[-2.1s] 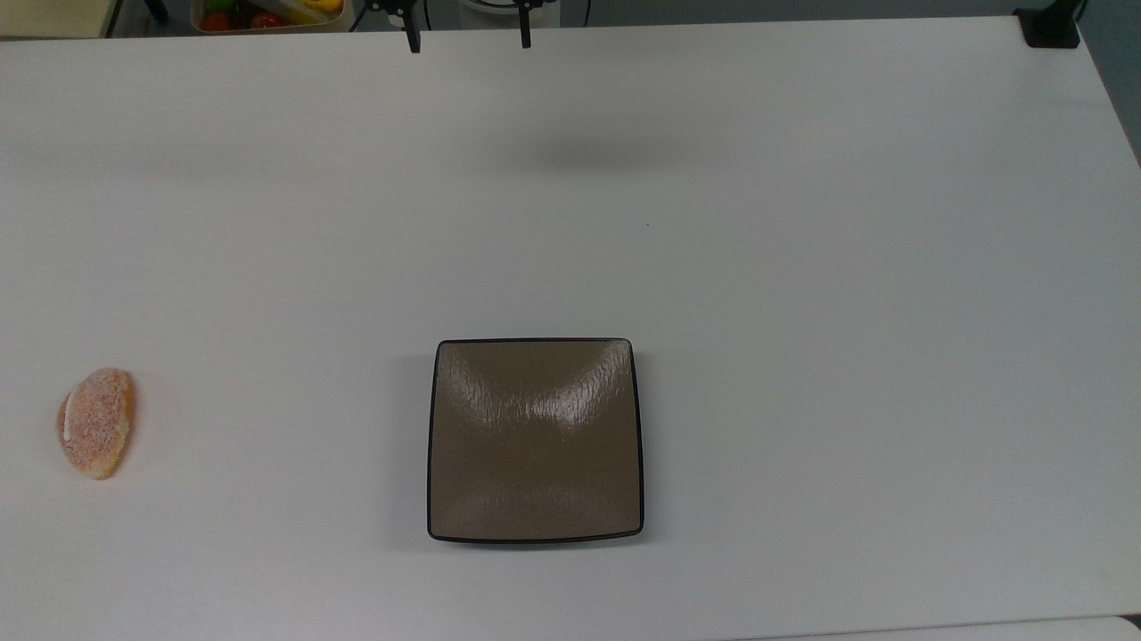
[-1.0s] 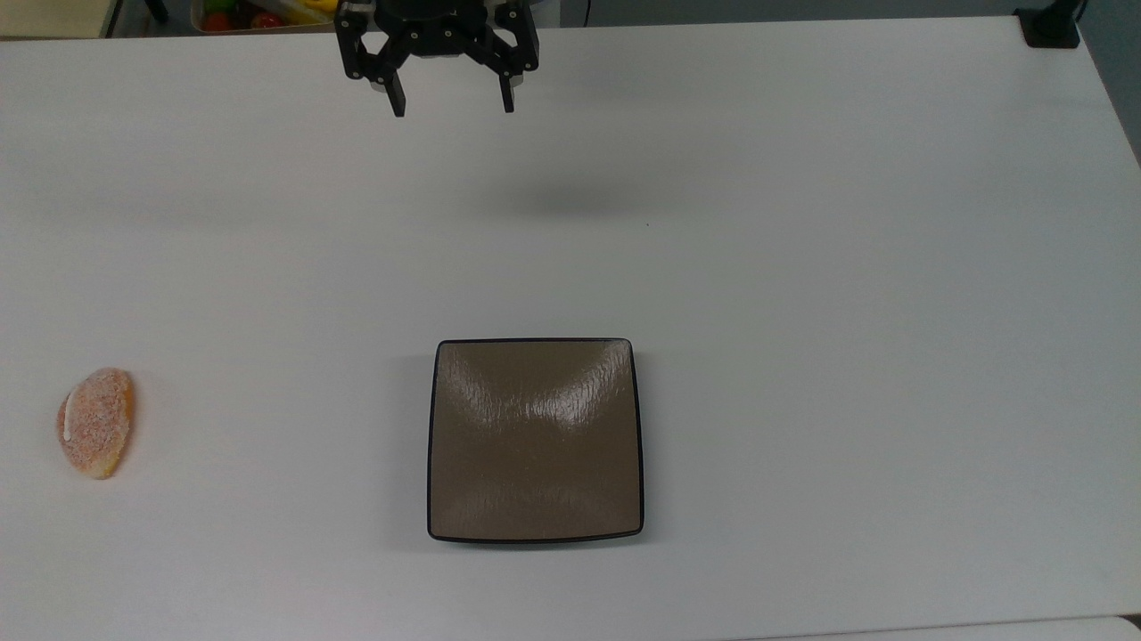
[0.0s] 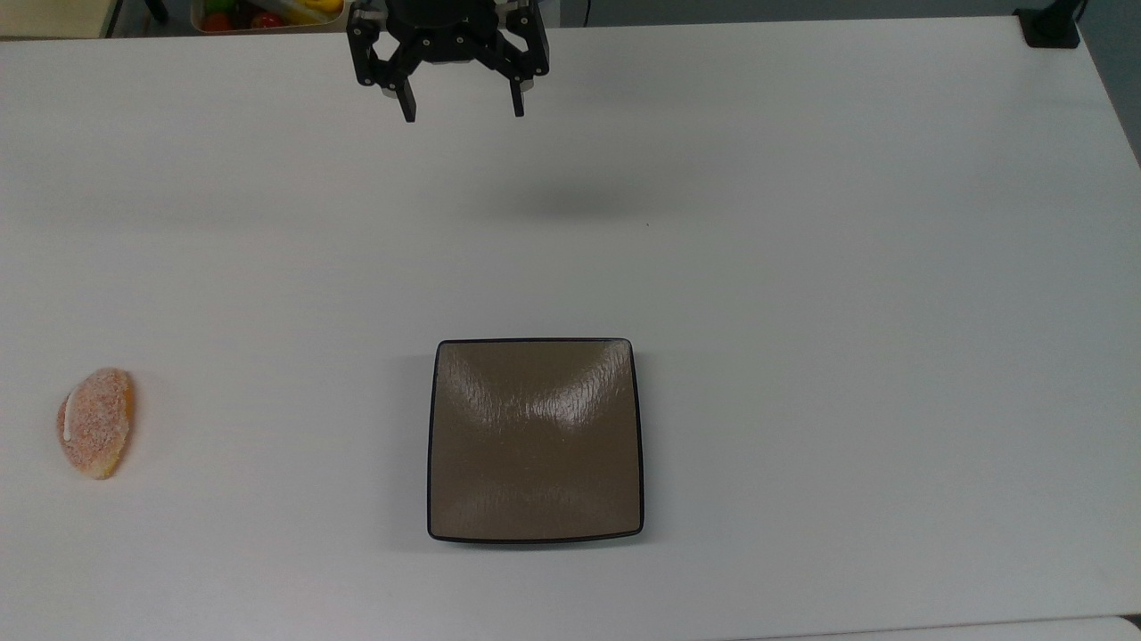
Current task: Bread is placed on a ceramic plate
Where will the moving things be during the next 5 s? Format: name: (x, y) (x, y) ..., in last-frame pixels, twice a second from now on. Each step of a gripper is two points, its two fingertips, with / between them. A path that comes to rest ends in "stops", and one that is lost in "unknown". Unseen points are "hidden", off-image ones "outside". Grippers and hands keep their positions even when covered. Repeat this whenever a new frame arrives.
gripper: (415, 115)/(514, 110) (413, 120)/(512, 115) (407, 127)/(507, 123) (387, 125)/(487, 124) (275, 161)/(379, 165) (102, 214)/(208, 231) outside/(83, 300) outside/(82, 357) (28, 365)/(113, 389) (52, 389)/(131, 409) (75, 406)/(105, 414)

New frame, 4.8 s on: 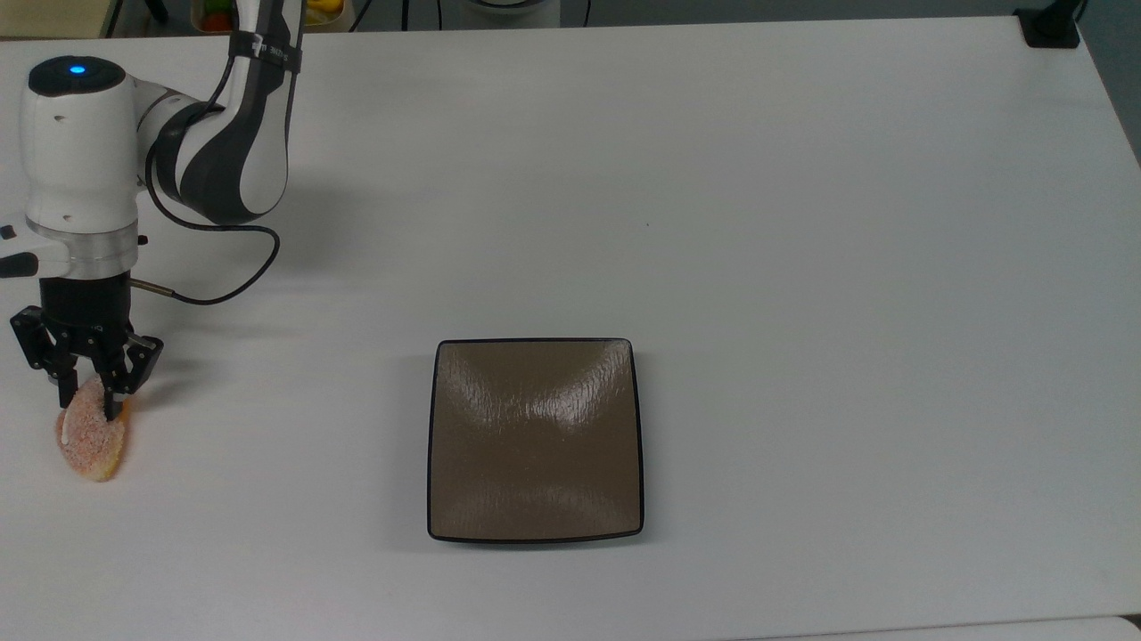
sesame bread roll: (94, 426) (74, 428) (90, 399) (238, 373) (392, 377) (492, 413) (527, 444) stops
gripper: (68, 402)/(112, 414) (68, 410)/(89, 416) (48, 388)/(74, 394) (196, 337)/(223, 340) (367, 360)/(395, 361) (473, 397)/(500, 398) (504, 437)/(532, 439) (491, 438)/(558, 442) (476, 429)/(567, 435) (430, 273)/(531, 293) (431, 21)/(536, 41)

